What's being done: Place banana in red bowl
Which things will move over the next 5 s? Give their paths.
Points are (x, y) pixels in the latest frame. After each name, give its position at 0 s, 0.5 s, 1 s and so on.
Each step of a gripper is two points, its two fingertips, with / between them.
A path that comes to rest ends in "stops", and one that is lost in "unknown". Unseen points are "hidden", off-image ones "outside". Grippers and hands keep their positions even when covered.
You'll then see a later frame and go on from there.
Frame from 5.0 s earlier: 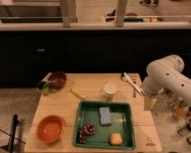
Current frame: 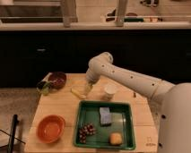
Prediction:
robot's right gripper: (85, 95)/(86, 77) (80, 97)/(83, 80) (79, 100)/(82, 83) (79, 101)/(82, 86) (79, 103)/(81, 88) (79, 103)/(81, 89) stops

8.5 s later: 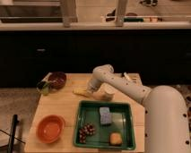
yellow banana: (81, 93) (81, 93) (81, 93) (81, 93) (80, 94) (80, 93) (78, 91) (77, 88) (75, 86) (70, 88) (66, 92)
robot's right gripper: (85, 100)/(87, 89) (86, 101)/(89, 88) (85, 101)/(88, 88) (83, 101)/(86, 88) (83, 97)/(84, 93) (83, 94)/(83, 93) (82, 91)/(82, 90) (81, 88)/(81, 87) (79, 86)/(79, 85) (75, 87)/(75, 86) (70, 91)/(70, 90)

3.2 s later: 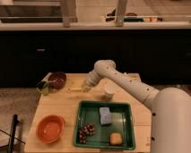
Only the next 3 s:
yellow banana: (78, 89) (77, 87) (73, 87) (69, 89) (64, 93) (60, 98) (56, 104)
robot's right gripper: (82, 90)/(82, 89) (81, 87)/(81, 86) (76, 87)/(76, 86) (73, 89)/(73, 87) (70, 92)/(69, 91) (65, 97)/(64, 96) (61, 103)/(60, 102)

